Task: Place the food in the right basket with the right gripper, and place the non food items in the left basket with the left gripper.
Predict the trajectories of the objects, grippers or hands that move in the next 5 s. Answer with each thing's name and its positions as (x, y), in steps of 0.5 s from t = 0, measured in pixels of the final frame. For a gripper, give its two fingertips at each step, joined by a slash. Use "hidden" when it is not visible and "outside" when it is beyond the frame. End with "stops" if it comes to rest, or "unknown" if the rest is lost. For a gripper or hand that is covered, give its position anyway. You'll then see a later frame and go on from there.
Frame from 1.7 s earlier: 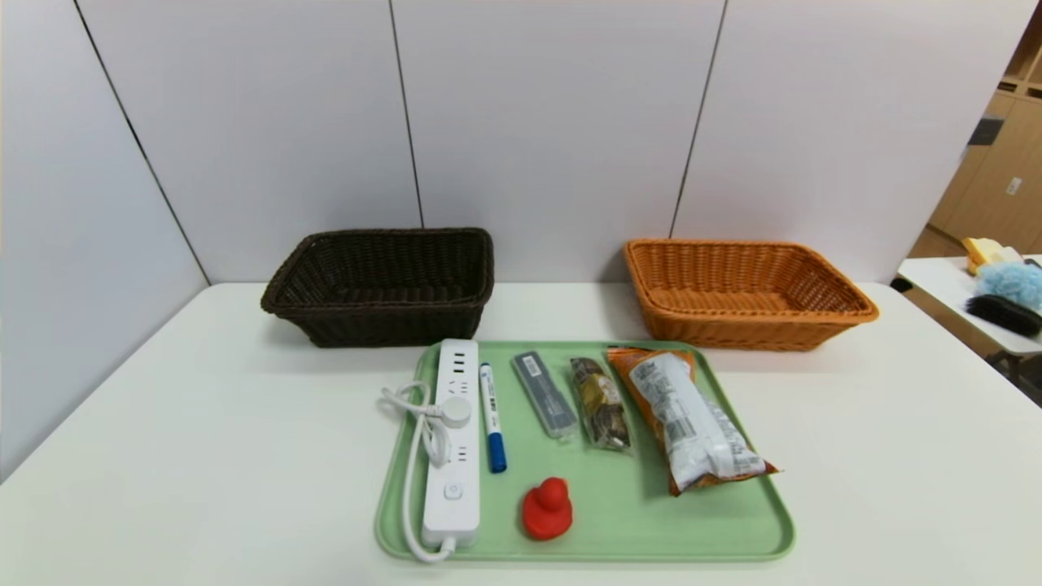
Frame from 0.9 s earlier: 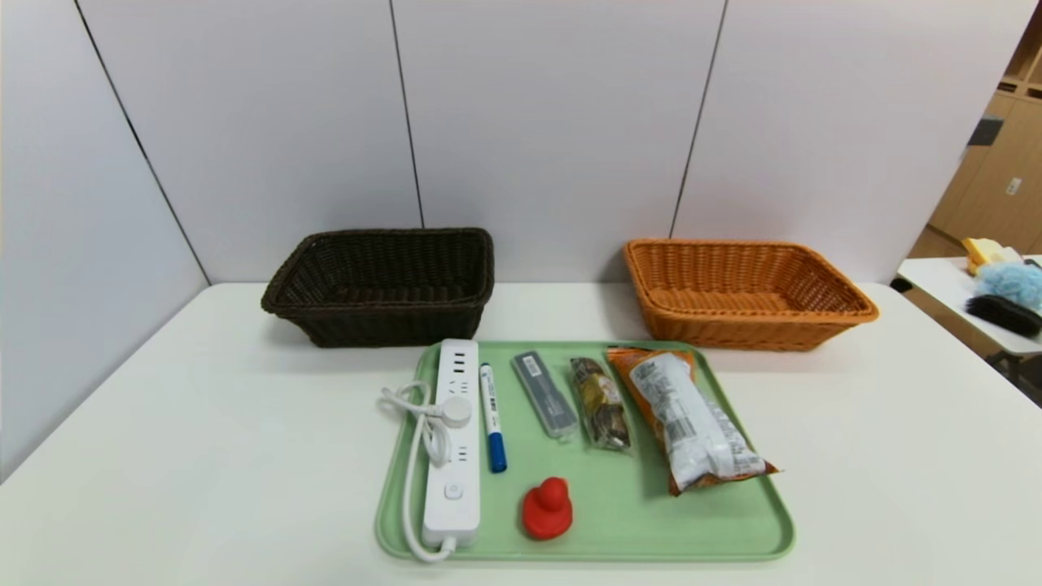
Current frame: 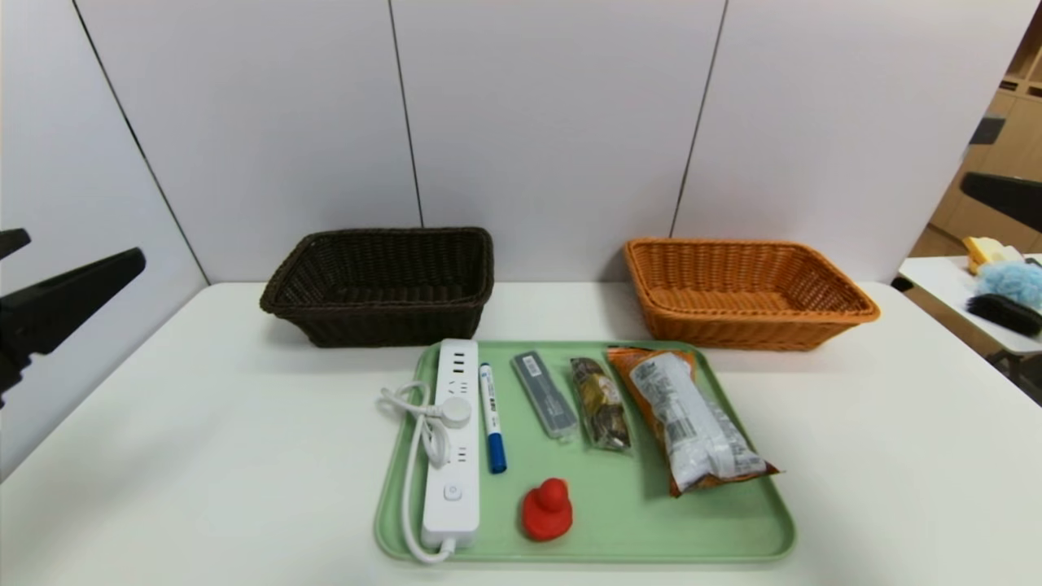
orange snack bag: (685, 417) (685, 417) (685, 417) (685, 417) (685, 417) (688, 417) (698, 423) (695, 374) (771, 257) (832, 167) (804, 204)
robot's left gripper: (9, 250)/(121, 265) (105, 246)/(205, 262) (117, 260)/(216, 275) (123, 270)/(220, 285) (126, 280)/(223, 295) (123, 278)/(220, 292) (124, 286)/(221, 301) (126, 301)/(223, 316) (126, 314)/(222, 328) stops
robot's right gripper: (990, 189)/outside (741, 188)/(811, 185) (662, 291)/(729, 285) (650, 366)/(714, 354) (660, 411)/(723, 392) (647, 424)/(708, 404) (666, 422)/(693, 413) (668, 375)/(684, 369) (750, 183)/(768, 179) (815, 172)/(835, 171) (785, 220)/(801, 219)

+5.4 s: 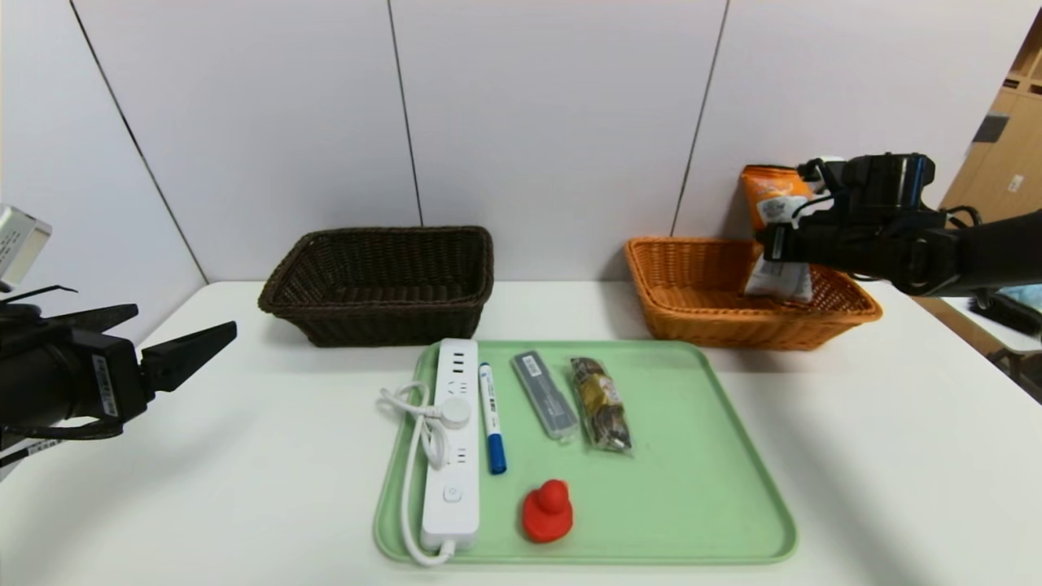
orange snack bag: (780, 233) (770, 239) (764, 243) stops
robot's right gripper: (767, 237)/(782, 236) (761, 243)/(777, 242) (747, 232)/(790, 230) (767, 244)/(829, 237) (745, 235)/(820, 217) (637, 307)/(711, 284) (594, 392)/(664, 365) (583, 409)/(649, 384) (586, 410)/(650, 388) (588, 395)/(627, 382) (607, 391)/(613, 389)

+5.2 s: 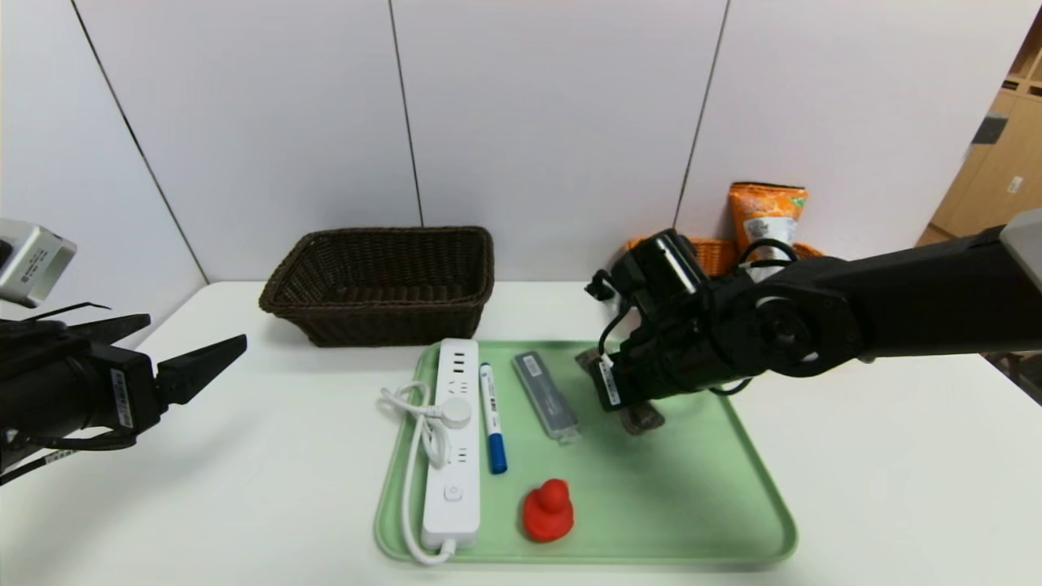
brown snack in clear wrapper: (619, 391) (670, 255) (701, 204) (695, 246) (688, 269) (684, 273) stops
robot's left gripper: (137, 329)/(231, 346) (137, 335)/(231, 352) (138, 335)/(231, 352) (138, 340)/(231, 356) (139, 343)/(232, 359) (139, 346)/(232, 362) (139, 352)/(232, 368) (137, 359)/(231, 376) (137, 362)/(231, 378) (138, 366)/(231, 382) (137, 371)/(230, 388)
robot's right gripper: (606, 383)/(612, 381) (638, 242)/(644, 240) (703, 180)/(710, 179) (684, 248)/(689, 247) (681, 270)/(690, 268) (668, 263)/(707, 256) (680, 240)/(739, 228) (615, 253)/(684, 233) (544, 333)/(610, 302) (533, 385)/(594, 351) (533, 402)/(592, 368)

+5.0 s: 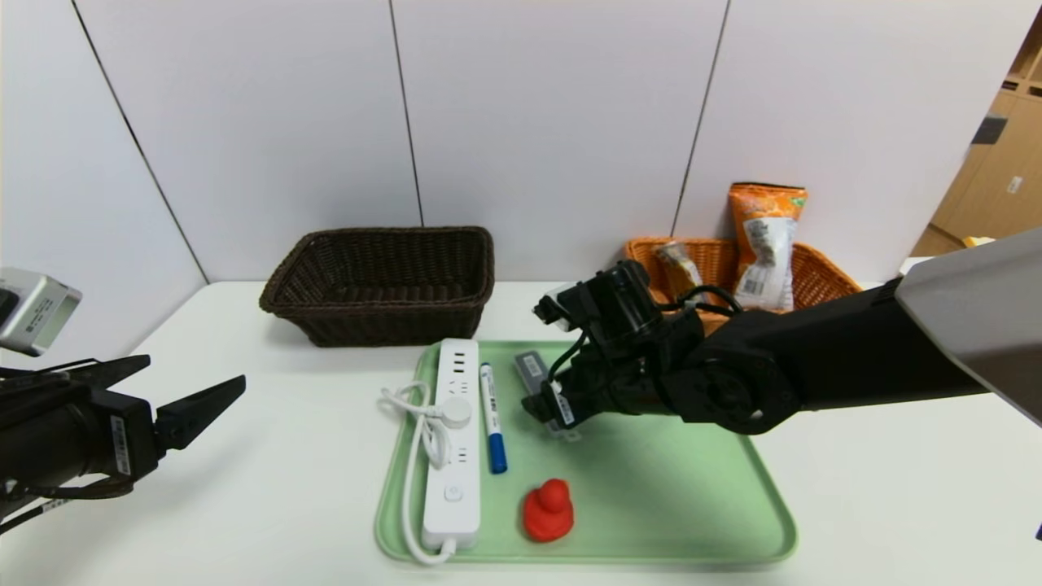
flat gray plastic case: (545, 394) (545, 394) (545, 394) (549, 386) (529, 311) (479, 262) (440, 235) (434, 261) (437, 265) (436, 277) (428, 295)
robot's left gripper: (137, 371)/(230, 388) (135, 371)/(228, 388) (134, 371)/(228, 388) (133, 370)/(227, 387) (130, 374)/(224, 391) (124, 381)/(220, 398) (115, 387)/(212, 404) stops
robot's right gripper: (533, 402)/(592, 368) (526, 402)/(584, 369) (533, 403)/(577, 377) (549, 394)/(567, 383) (517, 304)/(537, 294) (462, 234)/(484, 224) (419, 231)/(440, 221) (425, 262)/(444, 252) (428, 257)/(447, 247) (423, 257)/(459, 237) (433, 222)/(487, 193)

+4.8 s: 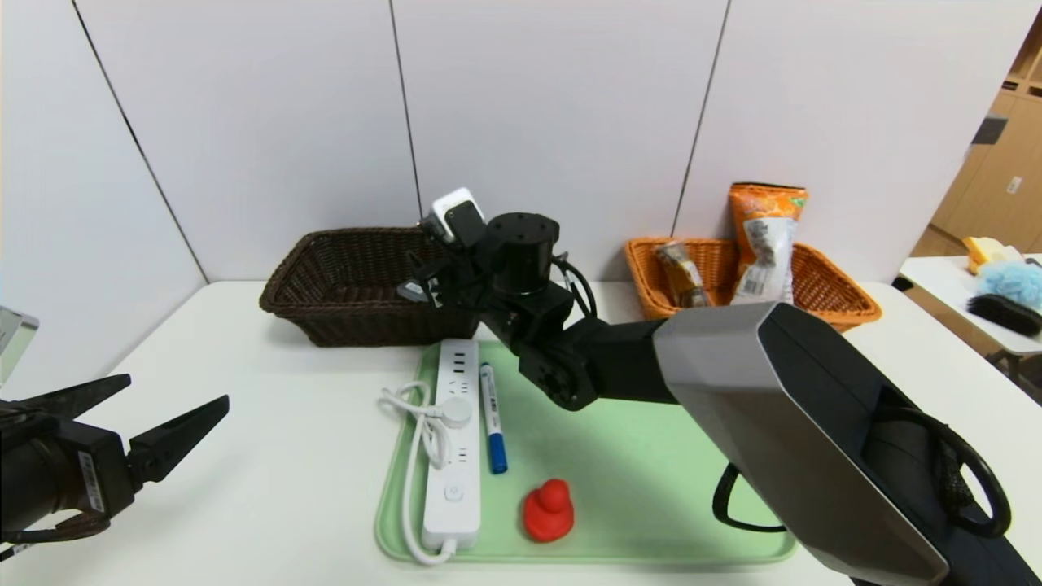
robot's left gripper: (115, 392)/(211, 409) (111, 386)/(209, 403) (124, 372)/(217, 392) (183, 358)/(263, 386) (316, 316)/(382, 352) (355, 336)/(406, 390) (387, 334)/(389, 427) (399, 360)/(389, 456) (419, 364)/(410, 453) (423, 374)/(415, 461) (421, 399)/(417, 439)
robot's right gripper: (418, 249)/(467, 223) (511, 204)/(571, 174) (719, 191)/(809, 163) (907, 278)/(1029, 267) (934, 330)/outside (932, 336)/outside (930, 345)/outside (923, 347)/outside (922, 338)/outside (915, 339)/(1033, 326) (916, 336)/(1034, 323)

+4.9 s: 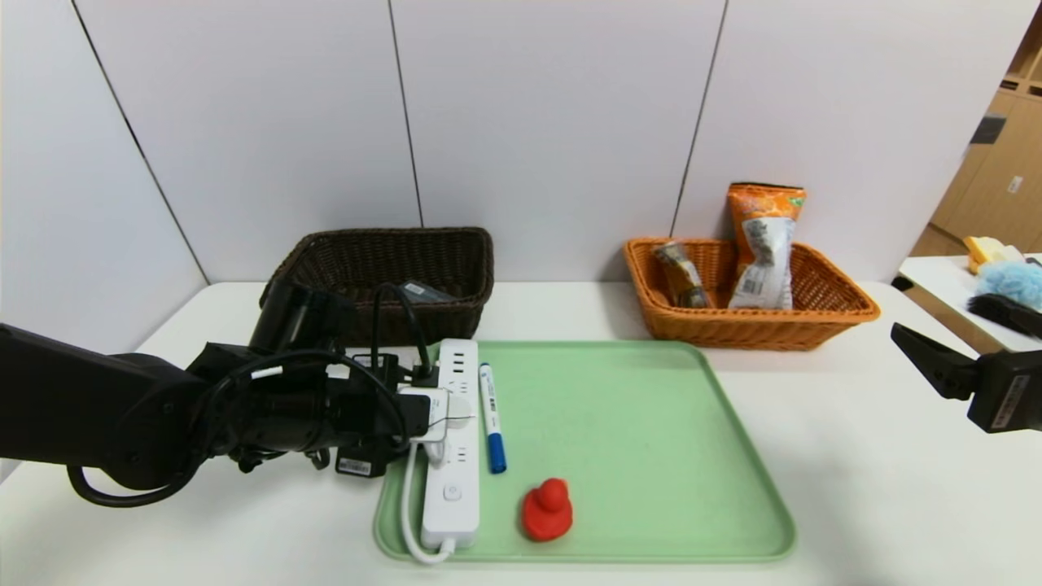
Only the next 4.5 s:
white power strip: (448, 444) (468, 440) (476, 438) (477, 405) (467, 306) (434, 194) (407, 205) (407, 231) (410, 244) (416, 248)
robot's left gripper: (422, 394)/(416, 444) (419, 416)/(419, 423) (427, 409)/(427, 415) (421, 403)/(420, 410) (403, 287)/(404, 294) (373, 221)/(378, 224) (362, 241)/(367, 244) (359, 260)/(363, 263) (372, 254)/(376, 257) (375, 263)/(379, 266)
robot's right gripper: (916, 337)/(1034, 323) (917, 334)/(1035, 321) (912, 335)/(1029, 320) (898, 339)/(1012, 324) (893, 348)/(1006, 333) (893, 355)/(1006, 338) (891, 355)/(1003, 339) (890, 365)/(1001, 349) (888, 369)/(1000, 353) (884, 371)/(993, 353)

